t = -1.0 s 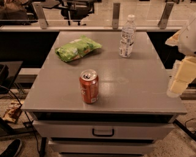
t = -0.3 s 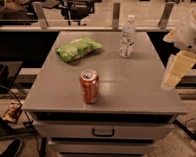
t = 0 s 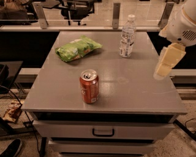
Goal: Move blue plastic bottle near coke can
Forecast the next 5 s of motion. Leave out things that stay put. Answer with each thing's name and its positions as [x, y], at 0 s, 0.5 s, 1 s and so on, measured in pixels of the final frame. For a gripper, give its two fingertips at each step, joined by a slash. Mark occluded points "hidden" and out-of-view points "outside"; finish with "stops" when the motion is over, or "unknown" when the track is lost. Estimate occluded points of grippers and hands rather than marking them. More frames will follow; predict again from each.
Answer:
clear plastic water bottle: [127, 37] [127, 37] [127, 37] [127, 37] [127, 37] [127, 37] [128, 37] [128, 36] [127, 34] [124, 39] [120, 45]
robot gripper with yellow fingers: [158, 78]/[160, 34] [149, 63]/[159, 28] [140, 53]/[155, 25] [133, 46]/[148, 24] [128, 44]/[142, 24] [122, 42]/[136, 24] [121, 40]/[131, 26] [122, 38]/[127, 27] [122, 36]/[127, 26] [119, 41]/[124, 30] [115, 49]/[121, 36]

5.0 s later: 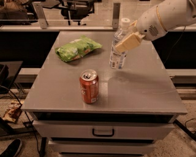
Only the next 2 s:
clear plastic water bottle: [120, 45] [115, 53] [112, 61] [110, 67] [109, 71]
robot gripper with yellow fingers: [115, 49]/[121, 36] [112, 58]/[117, 44] [108, 67]/[113, 52] [107, 73]/[111, 58] [106, 76]/[110, 62]

